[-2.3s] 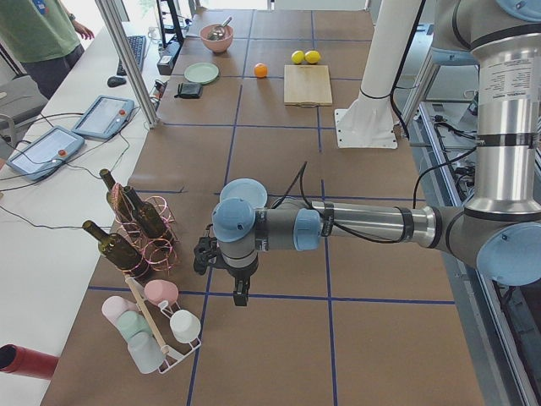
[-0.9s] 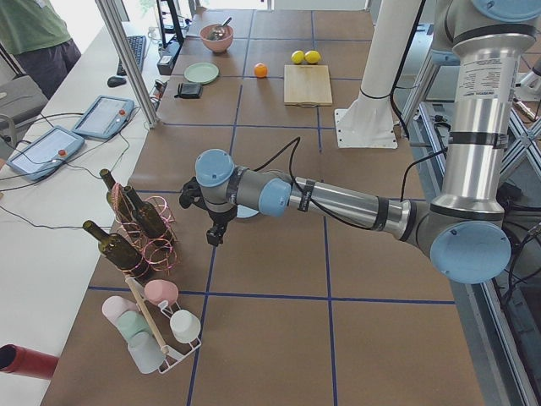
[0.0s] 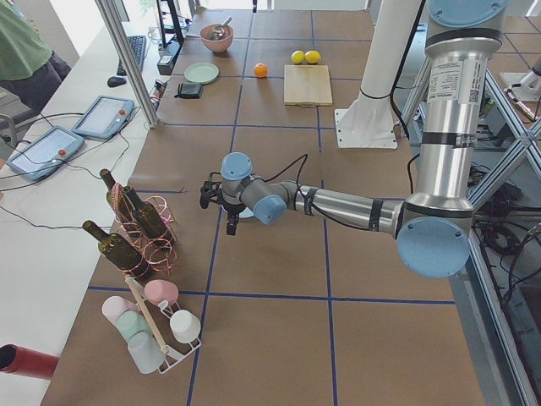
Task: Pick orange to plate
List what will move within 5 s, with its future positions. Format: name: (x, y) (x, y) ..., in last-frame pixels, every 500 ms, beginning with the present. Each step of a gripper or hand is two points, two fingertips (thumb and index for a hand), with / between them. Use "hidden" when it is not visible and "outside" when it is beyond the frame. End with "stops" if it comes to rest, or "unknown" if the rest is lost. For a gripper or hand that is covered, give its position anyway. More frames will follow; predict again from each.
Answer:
light blue plate: (243, 197) (243, 197) (243, 197) (244, 196) (241, 188) (228, 156) (235, 141) (248, 132) (261, 123) stops
left gripper: (231, 235)/(232, 230) (238, 232)/(238, 226) (245, 228)/(245, 222) (248, 223)/(248, 218) (247, 210)/(247, 207) (236, 174)/(236, 171) (243, 157)/(243, 154) (256, 146)/(257, 144) (269, 135)/(270, 133) (267, 133)/(269, 131) (261, 133)/(265, 131)
right gripper: (254, 13)/(254, 10) (253, 15)/(254, 13) (252, 18)/(253, 15) (252, 19)/(252, 16) (252, 19)/(252, 17) (252, 23)/(253, 20) (252, 30)/(253, 27) (252, 39)/(254, 35) (253, 48)/(254, 43) (255, 56)/(256, 51) (258, 65)/(259, 59)
hand on the right: outside outside outside outside (38, 60)/(41, 64) (40, 63)/(41, 70) (45, 68)/(46, 75) (51, 73)/(53, 80) (57, 78)/(60, 85) (57, 75)/(60, 81) (57, 70)/(60, 75)

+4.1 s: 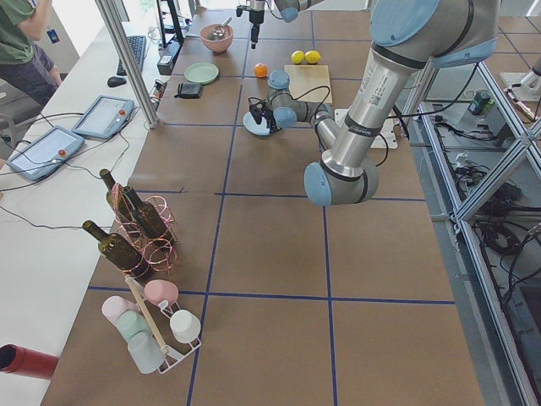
orange: (260, 70) hidden hidden hidden hidden hidden hidden hidden (261, 114) (261, 116) (261, 118)
left gripper: (271, 134)/(272, 131) (266, 133)/(268, 131) (260, 133)/(264, 131) (255, 133)/(260, 131) (252, 136)/(257, 134) (245, 147)/(250, 144) (232, 171)/(236, 168) (219, 195)/(223, 192) (209, 218)/(213, 215) (204, 239)/(208, 236) (200, 260)/(205, 257)
right gripper: (253, 49)/(254, 44) (255, 58)/(257, 52) (258, 66)/(259, 60) (260, 74)/(261, 68) (260, 74)/(261, 67) (259, 79)/(260, 72) (259, 93)/(260, 86) (259, 108)/(260, 101) (258, 113)/(260, 107) (256, 108)/(258, 101) (254, 98)/(256, 93)
hand on the right: (57, 79)/(61, 85) (57, 74)/(60, 80) (57, 69)/(60, 74) (57, 64)/(59, 69) outside outside outside outside outside outside (22, 98)/(27, 103)

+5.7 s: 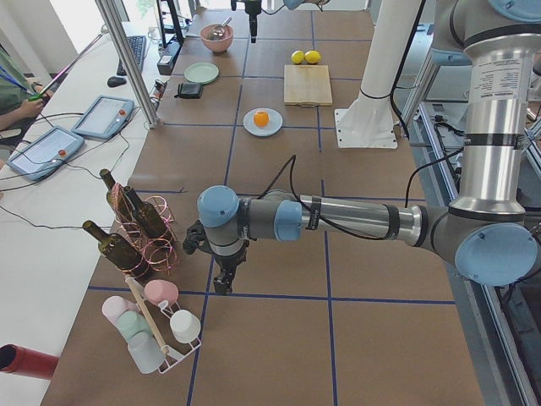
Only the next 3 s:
hand on the right: (40, 86)/(46, 95) (45, 87)/(50, 94) (50, 87)/(54, 93) stops

